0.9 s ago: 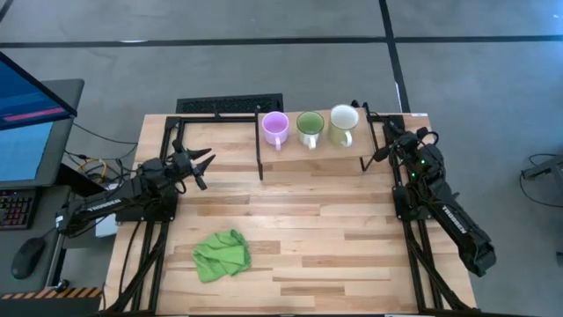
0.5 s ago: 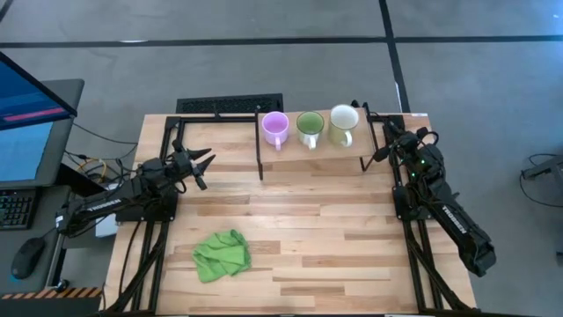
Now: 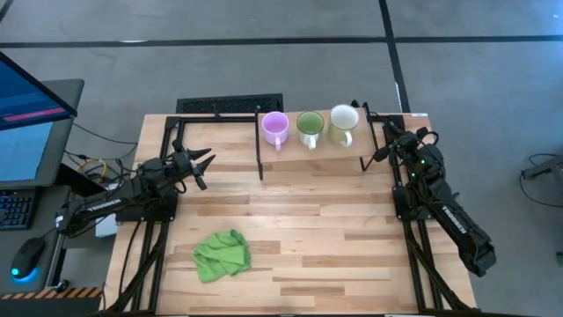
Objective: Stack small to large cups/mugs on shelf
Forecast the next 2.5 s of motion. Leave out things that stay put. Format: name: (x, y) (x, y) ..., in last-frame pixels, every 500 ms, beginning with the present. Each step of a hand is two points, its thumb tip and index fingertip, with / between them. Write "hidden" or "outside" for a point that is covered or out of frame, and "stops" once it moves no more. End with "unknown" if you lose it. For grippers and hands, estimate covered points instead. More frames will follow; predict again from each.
human hand: outside outside outside (0, 310)/(4, 295) (1, 288)/(12, 271) (2, 270)/(18, 251)

